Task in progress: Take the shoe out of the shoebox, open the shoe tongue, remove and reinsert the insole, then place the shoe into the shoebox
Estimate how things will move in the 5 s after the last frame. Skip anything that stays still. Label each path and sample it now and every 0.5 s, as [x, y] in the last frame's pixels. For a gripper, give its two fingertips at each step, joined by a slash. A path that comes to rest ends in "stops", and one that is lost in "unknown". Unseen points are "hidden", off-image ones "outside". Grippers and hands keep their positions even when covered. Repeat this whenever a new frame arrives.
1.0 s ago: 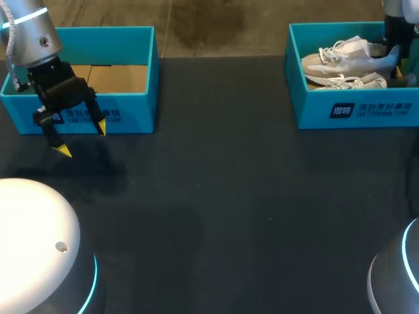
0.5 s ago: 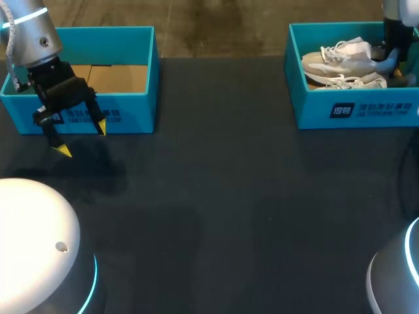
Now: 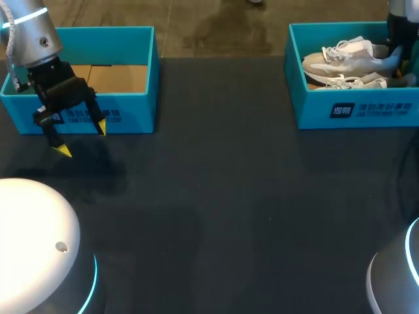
robot's left gripper: [100, 135]/[71, 155] [100, 135]/[71, 155] [100, 135]/[71, 155] [100, 135]/[71, 155] [100, 135]/[71, 155] [100, 135]/[71, 155] [100, 135]/[71, 155] [100, 135]/[71, 155] [87, 127]/[62, 148] [64, 117]/[55, 136] [52, 112]/[62, 131]
robot's right gripper: [394, 67]/[400, 66] [392, 68]/[397, 67] [389, 68]/[401, 66] [388, 59]/[402, 57] [384, 48]/[413, 42] [375, 37]/[406, 31] [364, 41]/[398, 38] [352, 66]/[388, 66] [351, 71]/[388, 72] stops

